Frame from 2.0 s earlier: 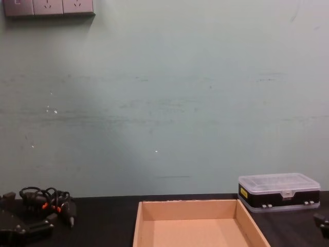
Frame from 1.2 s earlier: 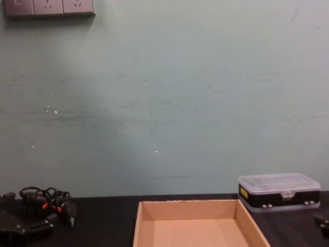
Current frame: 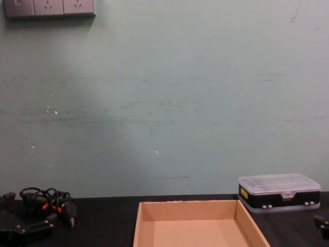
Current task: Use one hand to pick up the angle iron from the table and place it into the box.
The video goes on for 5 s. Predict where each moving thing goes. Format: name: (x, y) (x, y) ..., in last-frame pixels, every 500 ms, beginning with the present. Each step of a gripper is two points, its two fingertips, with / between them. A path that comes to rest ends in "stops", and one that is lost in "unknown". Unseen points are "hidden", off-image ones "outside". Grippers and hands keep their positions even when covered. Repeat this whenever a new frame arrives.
robot's right gripper: (318, 221)/outside (328, 211)/outside outside outside outside outside outside outside outside outside outside

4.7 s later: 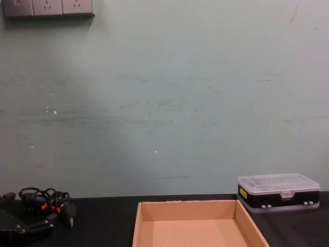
silver metal angle iron: hidden (314, 225) (288, 223) (245, 218) (227, 225) (226, 234) (227, 238) (227, 241) stops
robot's right gripper: outside outside (257, 211)/(268, 199) (217, 208)/(229, 197) (210, 226)/(222, 215) (210, 233)/(222, 222) (213, 239)/(227, 224) (212, 225)/(238, 202) (228, 204)/(253, 180) (260, 218)/(283, 186) outside

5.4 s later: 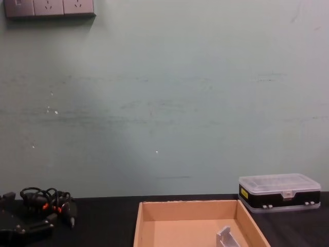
silver metal angle iron: hidden hidden hidden hidden hidden hidden hidden (242, 236) (202, 216) (185, 227) (185, 241)
robot's right gripper: outside outside outside outside outside outside outside (239, 245)/(249, 227) (197, 219)/(208, 207) (179, 232)/(190, 219) outside/(187, 234)

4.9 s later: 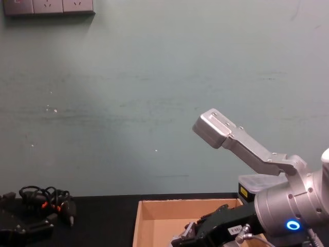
silver metal angle iron: (184, 240) (190, 246) stops
robot's right gripper: (176, 246)/(187, 233) outside/(193, 231) (178, 237)/(203, 210) (197, 220)/(222, 193) outside/(235, 217) outside outside outside outside outside outside

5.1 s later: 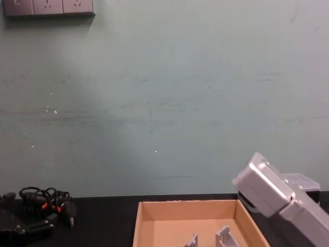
silver metal angle iron: hidden (218, 215) (221, 203) (210, 200) (201, 207) (199, 220) (199, 232) stops
robot's right gripper: outside outside/(211, 241) (226, 197)/(239, 185) (206, 203)/(219, 193) (195, 208)/(207, 199) (195, 218)/(207, 208) (190, 224)/(209, 209) (190, 216)/(217, 194) (212, 188)/(241, 166) (252, 185)/(284, 159) (278, 199)/(311, 170)

